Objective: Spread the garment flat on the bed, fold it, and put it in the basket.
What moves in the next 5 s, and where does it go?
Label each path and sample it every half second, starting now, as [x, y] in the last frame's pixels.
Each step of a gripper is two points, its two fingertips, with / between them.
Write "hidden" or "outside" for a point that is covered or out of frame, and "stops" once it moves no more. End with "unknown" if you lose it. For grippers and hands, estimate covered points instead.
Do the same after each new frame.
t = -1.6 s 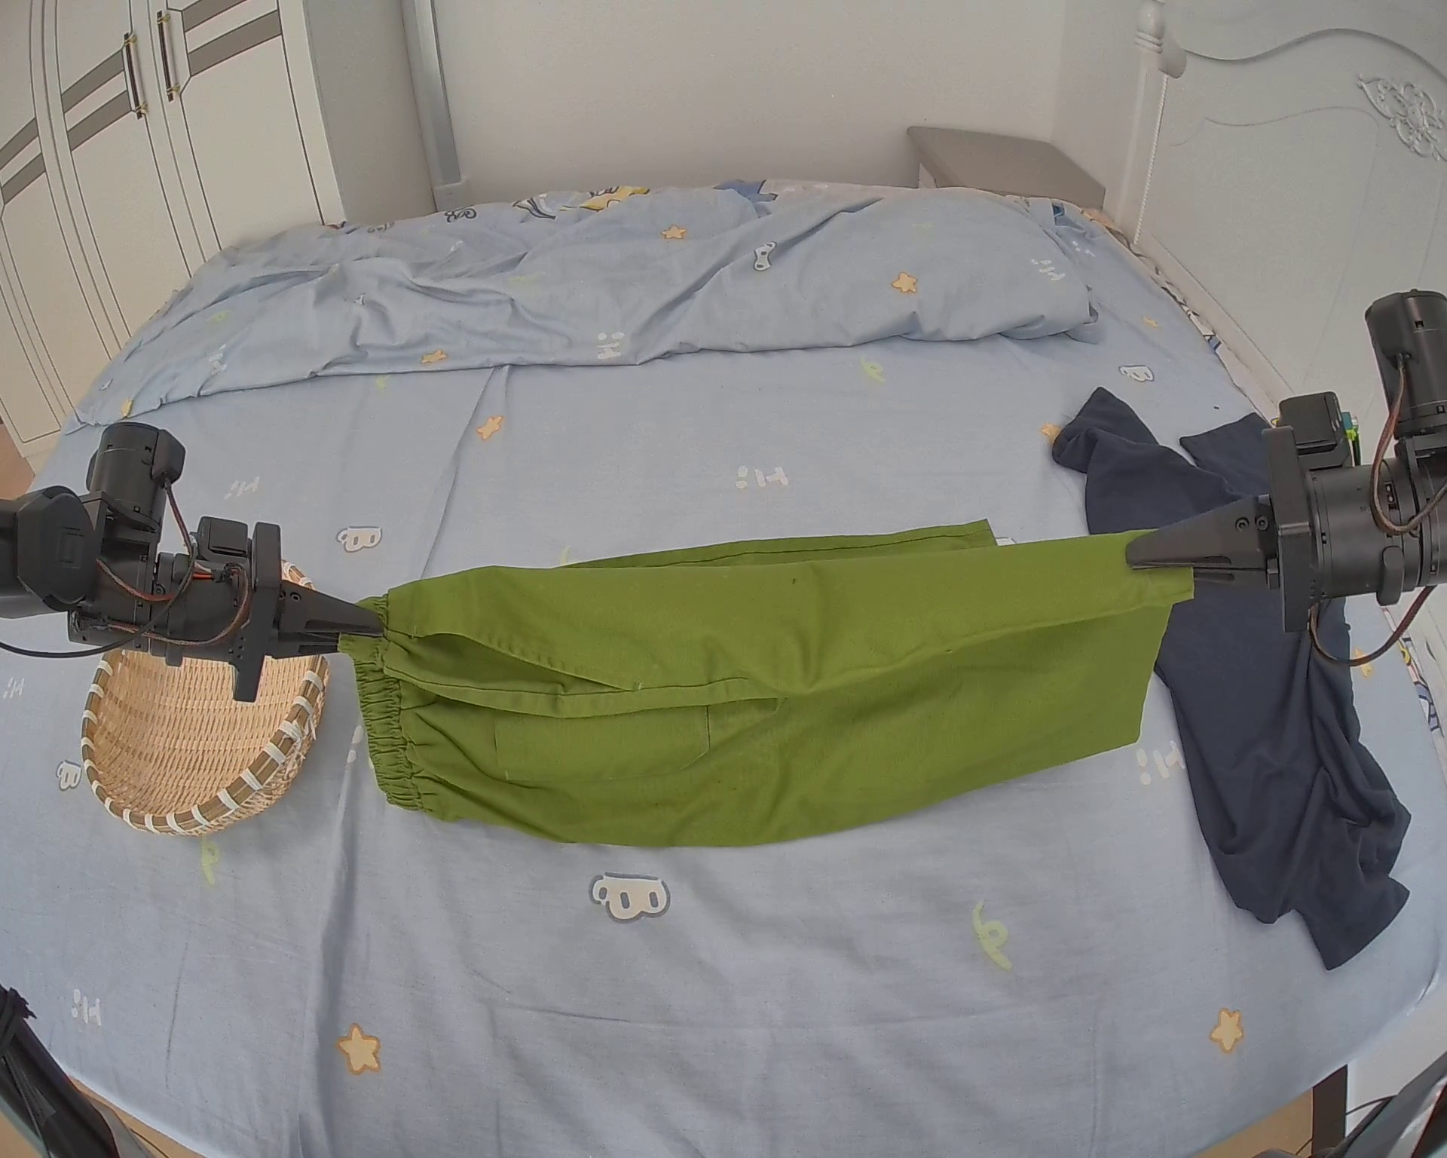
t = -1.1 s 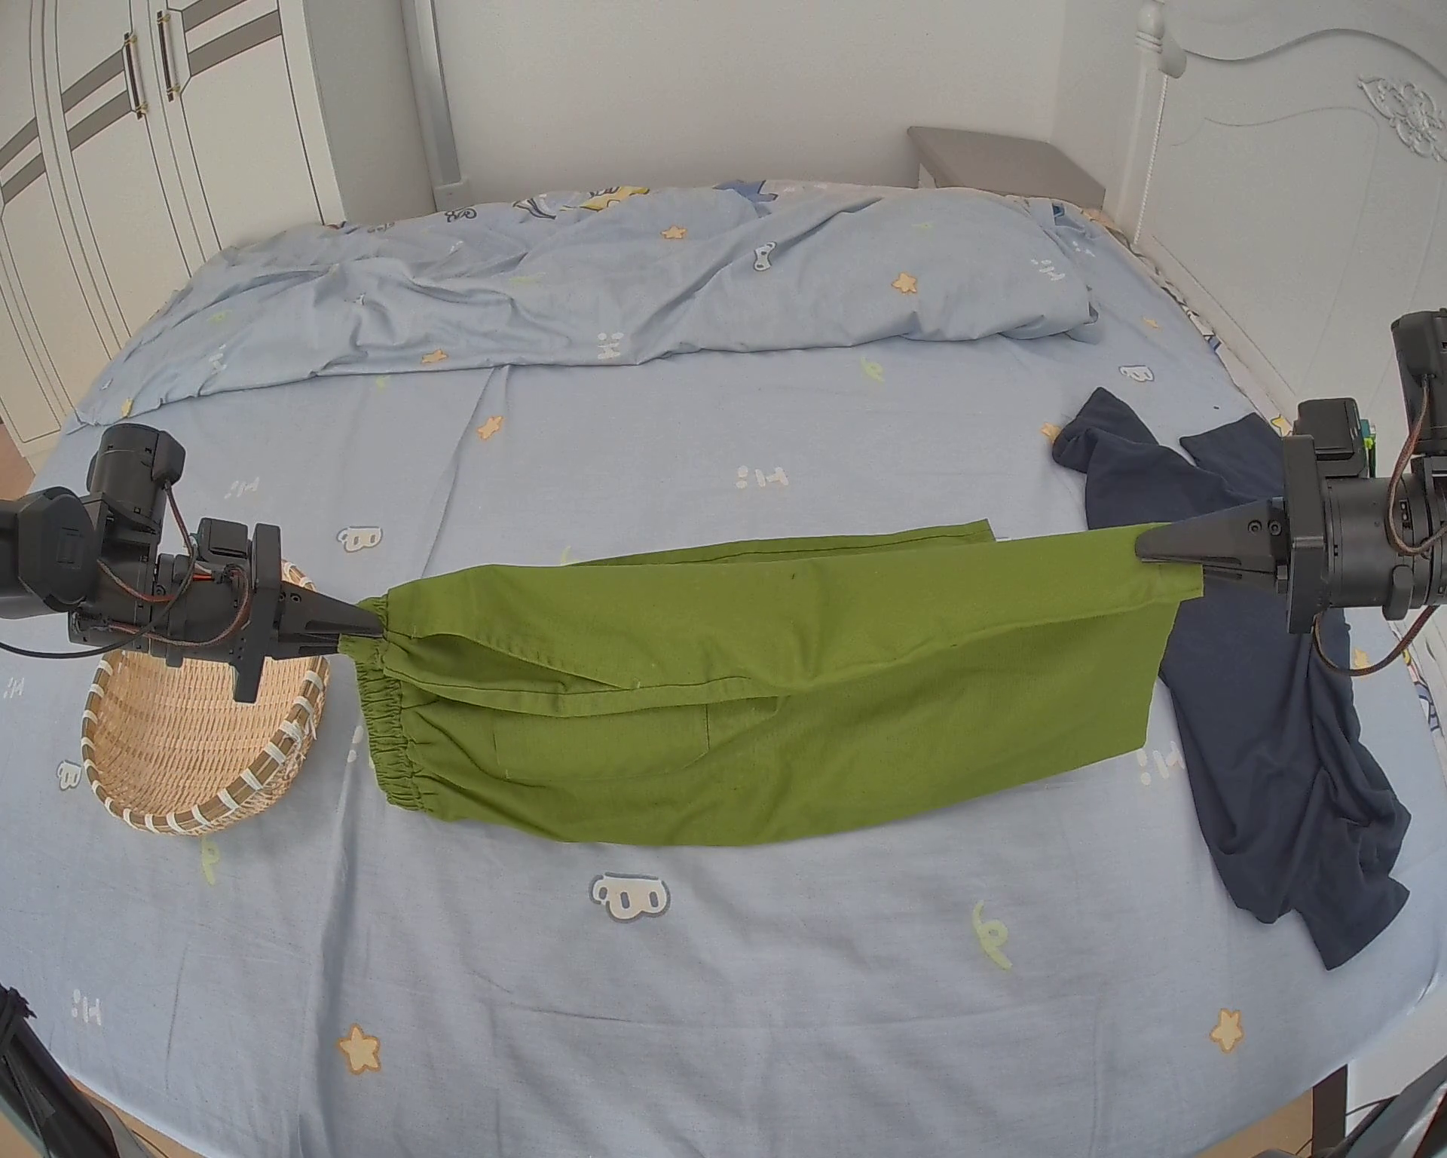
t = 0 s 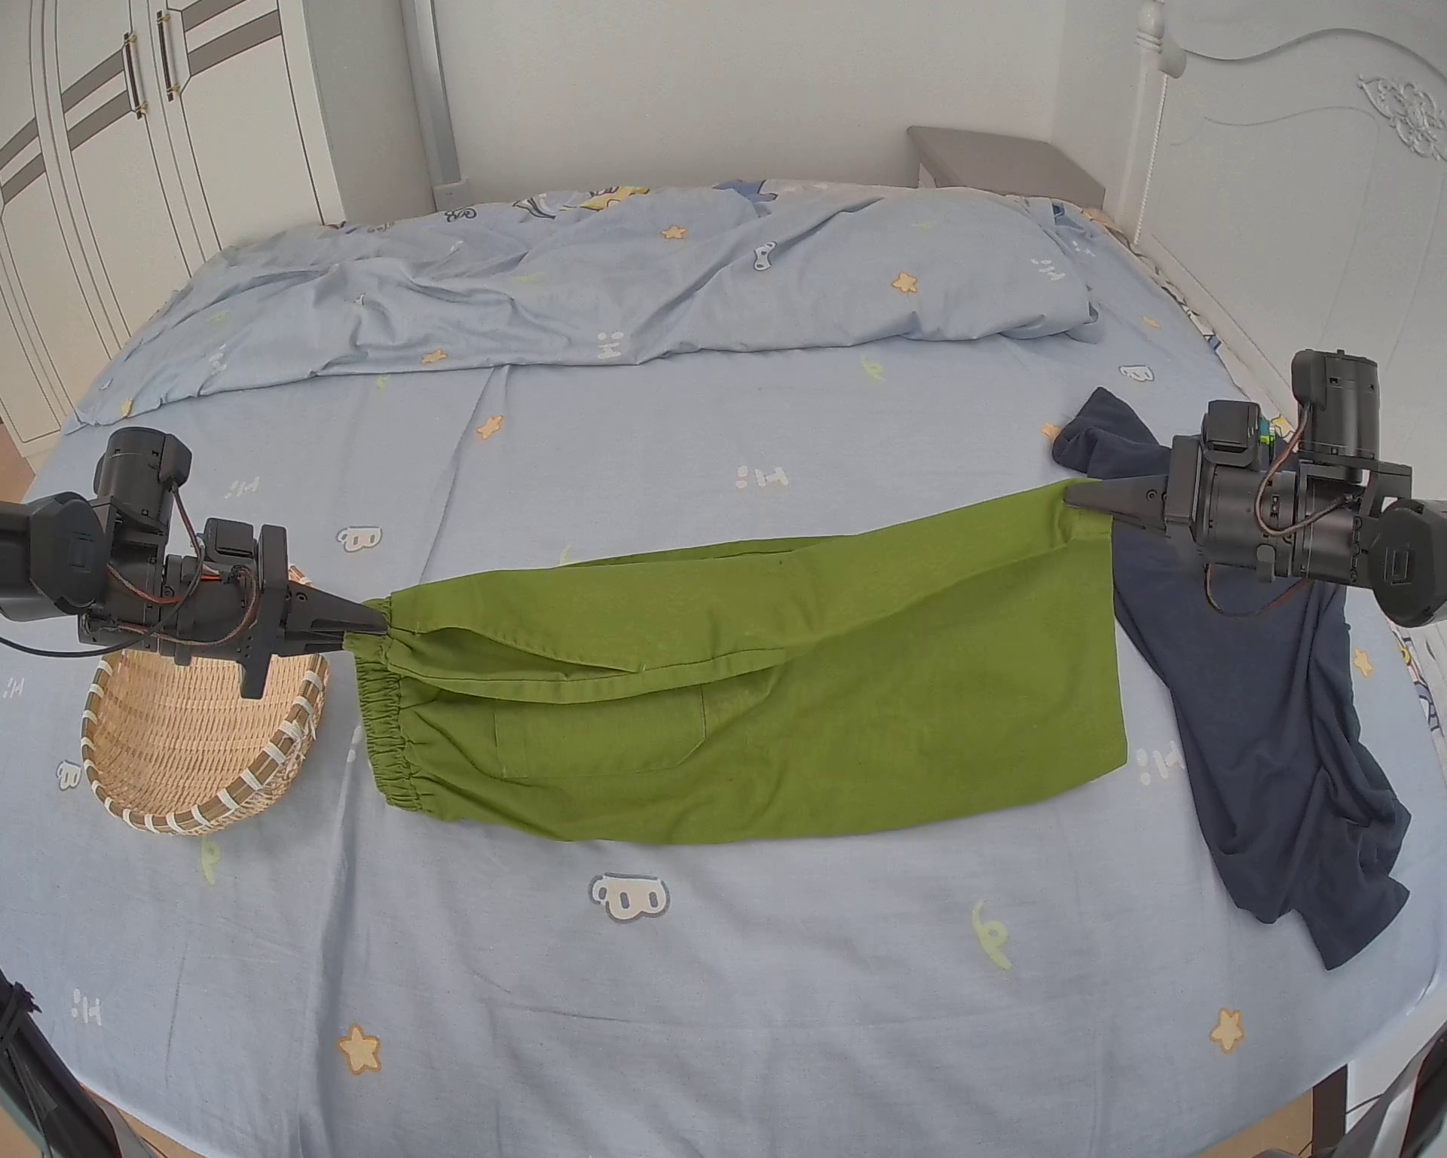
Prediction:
robot's left gripper: [371, 625]/[374, 616] [380, 615]/[384, 606] [388, 612]/[392, 604] [387, 647]/[422, 569] [442, 644]/[478, 560] [465, 585]/[500, 505] [463, 575]/[489, 490] [404, 663]/[423, 587] [390, 705]/[419, 647] [412, 714]/[457, 668] [410, 717]/[456, 672]
robot's right gripper: [1061, 498]/[1064, 502] [1057, 479]/[1060, 482] [1040, 492]/[1042, 494] [996, 511]/[1039, 542] [1017, 547]/[1059, 581] [1042, 534]/[1082, 568] [1051, 524]/[1091, 560] [1065, 519]/[1102, 557] [1058, 541]/[1094, 577] [1054, 543]/[1090, 578] [1048, 547]/[1084, 581]

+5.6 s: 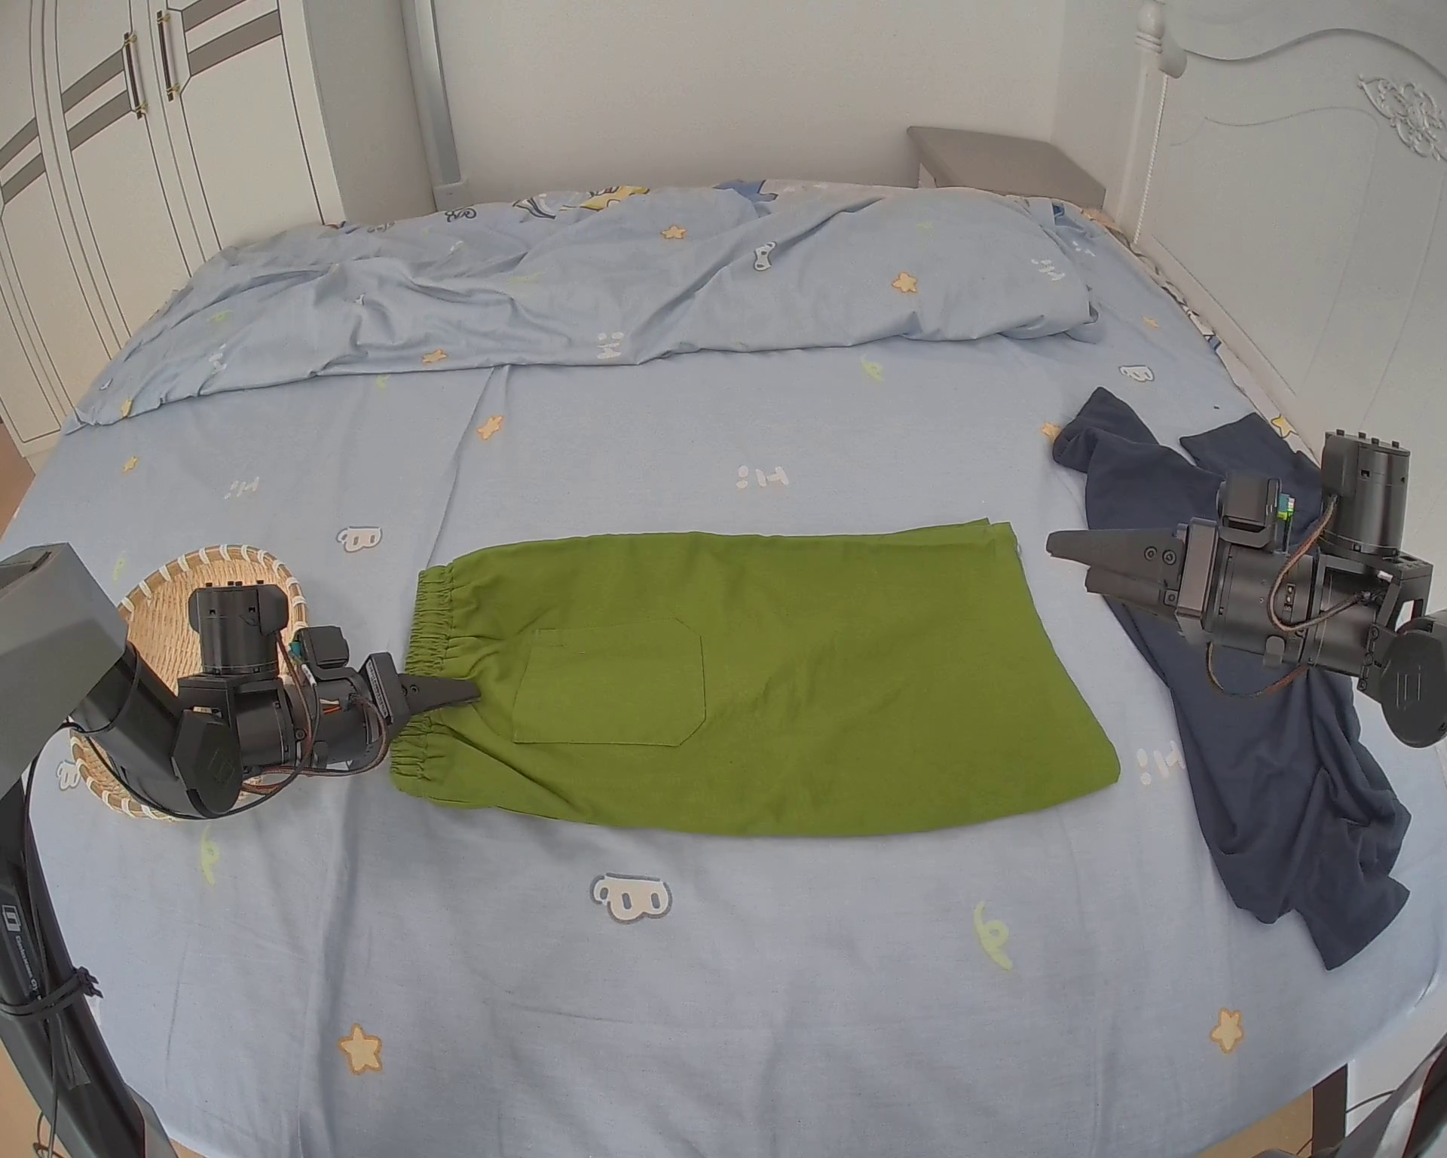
green shorts: [751, 681] [744, 676] [737, 674] [736, 674] [735, 674] [743, 684] [748, 723] [747, 838] [740, 941] [716, 953] [653, 946]
robot's left gripper: [447, 706]/[468, 684] [446, 681]/[453, 672] [440, 668]/[447, 659] [439, 664]/[445, 655] [438, 664]/[445, 654] [439, 664]/[445, 655] [413, 715]/[421, 704] [385, 834]/[393, 825] [376, 979]/[385, 976] [356, 981]/[364, 977] [282, 941]/[291, 935]
robot's right gripper: [1044, 548]/[1082, 582] [1046, 574]/[1094, 625] [1019, 632]/[1074, 673] [991, 676]/[1049, 712] [991, 690]/[1034, 720] [1025, 695]/[1029, 699] [1061, 704]/[1065, 708] [1088, 859]/[1092, 862] [1077, 974]/[1081, 974] [1065, 944]/[1109, 950] [1127, 816]/[1170, 831]

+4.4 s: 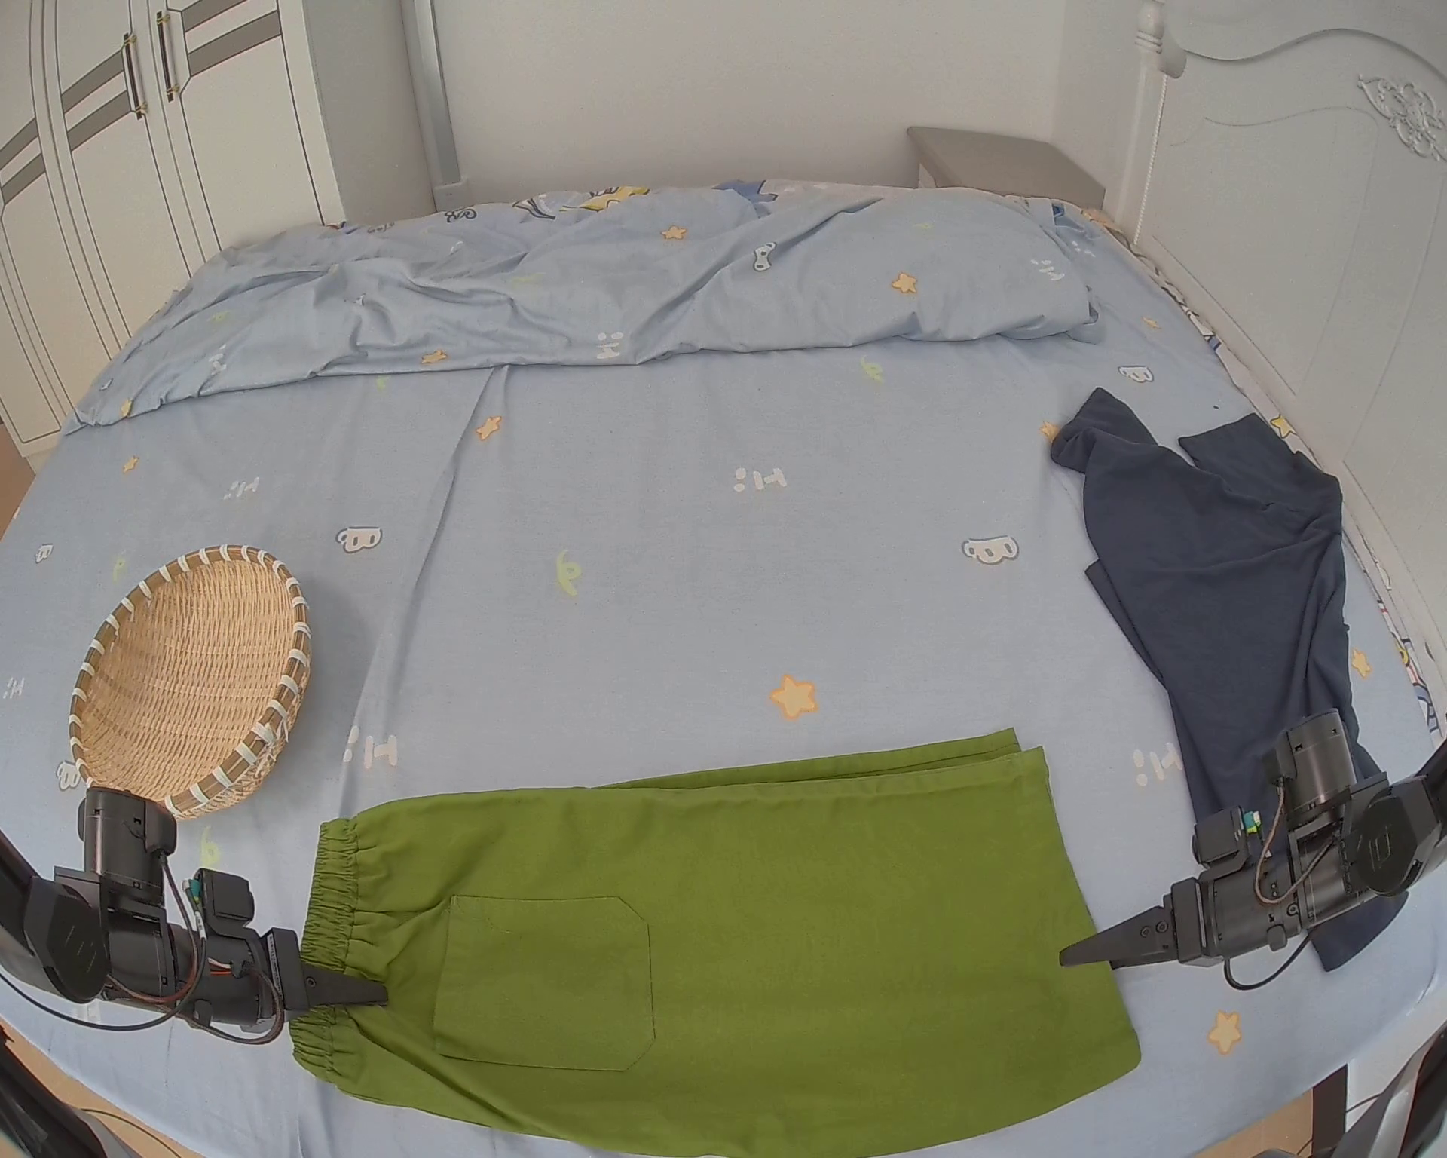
green shorts: [728, 954] [666, 947] [644, 940] [682, 933] [719, 928] [755, 933] [791, 939] [809, 953] stops
robot's left gripper: [366, 989]/[375, 985] [298, 955]/[307, 950] [253, 883]/[266, 881] [322, 829]/[340, 829] [551, 888]/[578, 890] [740, 931]/[770, 937] [853, 955]/[884, 959] [885, 939]/[1078, 940] [786, 852]/[949, 793] [561, 908]/[650, 873] [601, 957]/[687, 932]
robot's right gripper: [1059, 958]/[1099, 961] [1115, 847]/[1159, 858] [1153, 750]/[1193, 766] [1157, 748]/[1195, 758] [1158, 747]/[1196, 756] [1156, 749]/[1194, 759] [1147, 756]/[1188, 766] [1147, 755]/[1188, 766] [1150, 752]/[1190, 763] [1163, 757]/[1197, 760] [1171, 760]/[1201, 759]

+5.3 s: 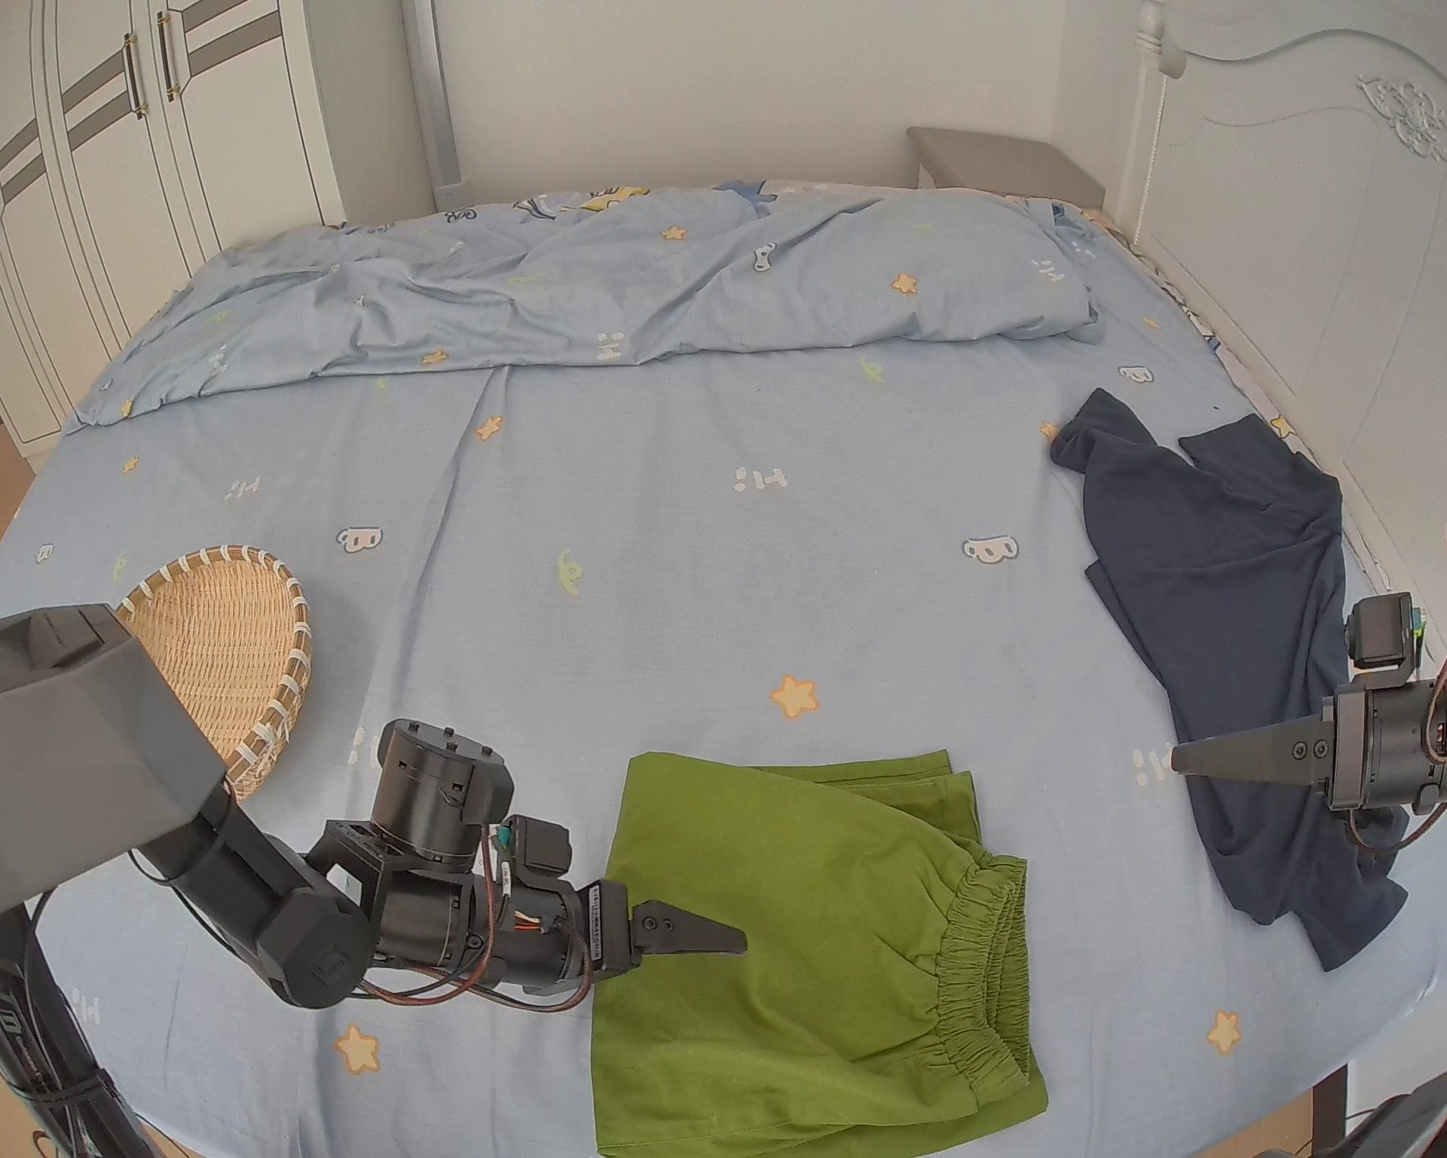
green shorts: [812, 959] [812, 959] [818, 954] [738, 904] [659, 854] [595, 816] [599, 823] [576, 804] [493, 688] [349, 548] [356, 653]
woven wicker basket: [190, 681] [190, 681] [190, 681] [194, 683] [198, 686] [217, 689] [293, 697] [344, 707] stops
robot's left gripper: [647, 961]/[732, 935] [681, 980]/[763, 951] [714, 974]/[721, 972] [658, 963]/[666, 960] [559, 817]/[566, 814] [541, 777]/[549, 773] [546, 781]/[554, 778] [534, 789]/[543, 788] [459, 655]/[467, 654] [280, 501]/[286, 498] [299, 698]/[304, 694]
robot's right gripper: [1170, 762]/[1200, 760] [1167, 765]/[1197, 763] [1166, 767]/[1196, 765] [1198, 722]/[1226, 733] [1219, 678]/[1244, 700] [1221, 673]/[1246, 695] [1222, 672]/[1246, 694] [1219, 678]/[1243, 698] [1219, 680]/[1242, 699] [1228, 674]/[1248, 692] [1235, 672]/[1253, 689]

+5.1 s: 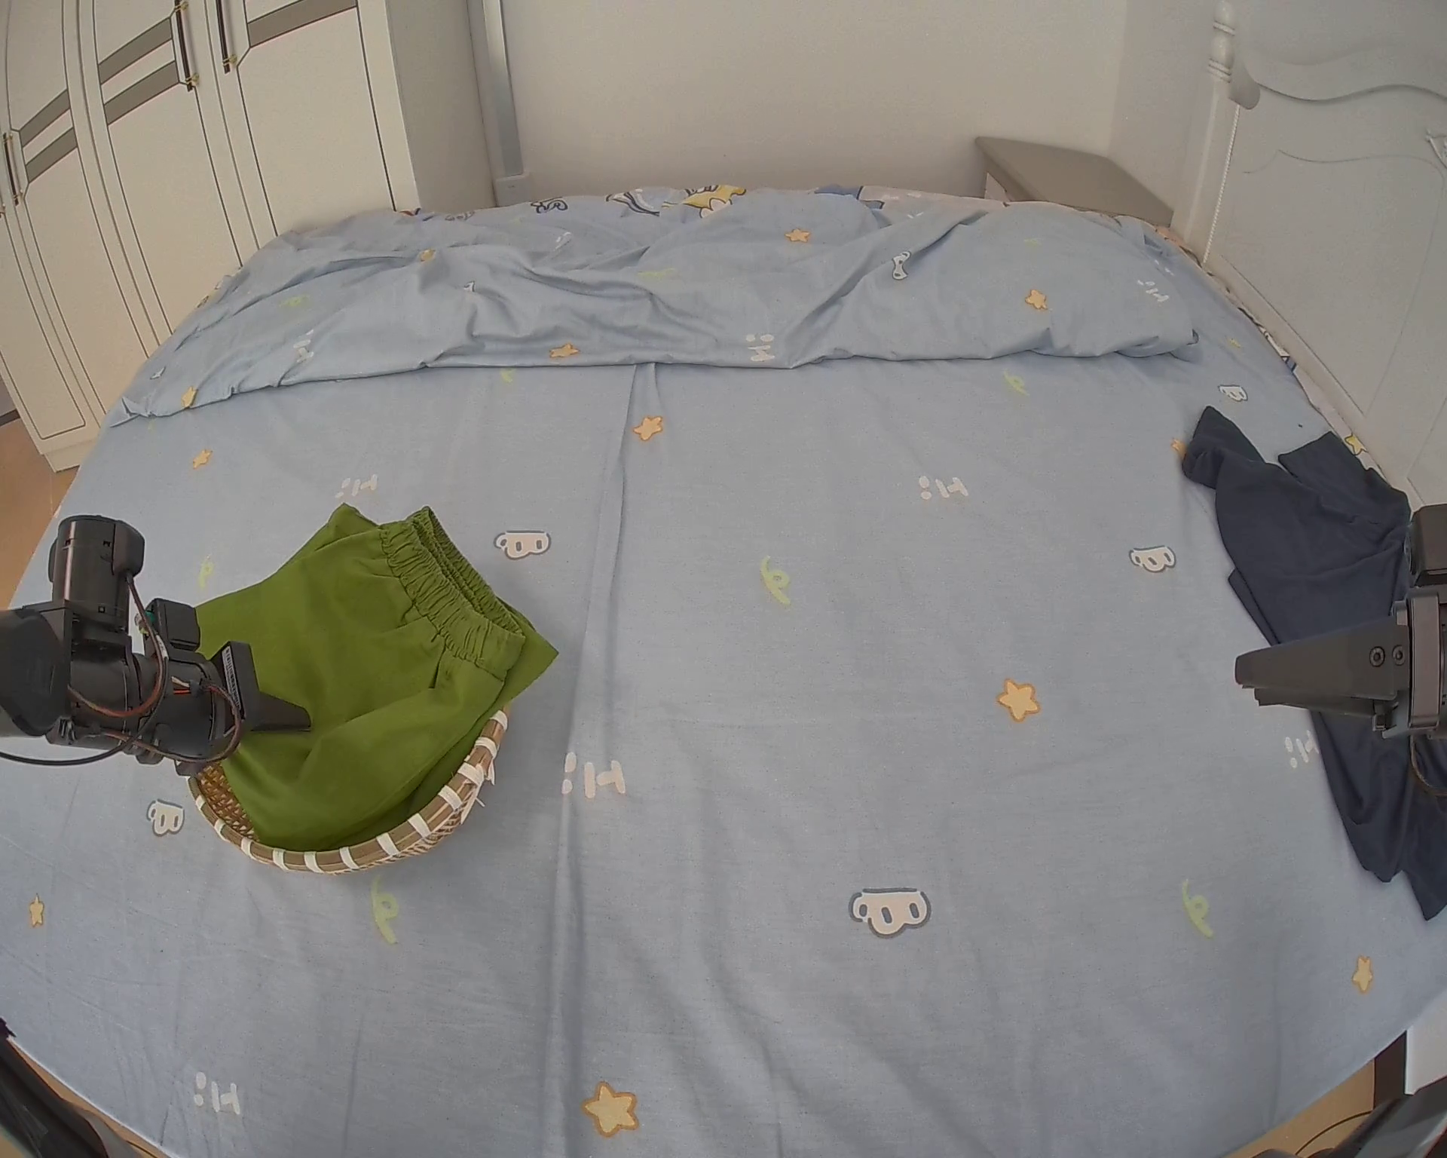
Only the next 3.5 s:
robot's left gripper: [296, 715]/[302, 711] [314, 708]/[321, 703] [252, 732]/[330, 670] [146, 664]/[235, 595] [20, 822]/[69, 785] [95, 1040]/[153, 1055] [40, 955]/[136, 1004] [61, 969]/[162, 1023]
robot's right gripper: [1235, 673]/[1253, 690] [1228, 686]/[1245, 699] [1228, 686]/[1245, 699] [1266, 757]/[1282, 728] [1333, 1020]/[1353, 909] outside/[1332, 1037] [1350, 995]/[1423, 938] [1382, 952]/outside

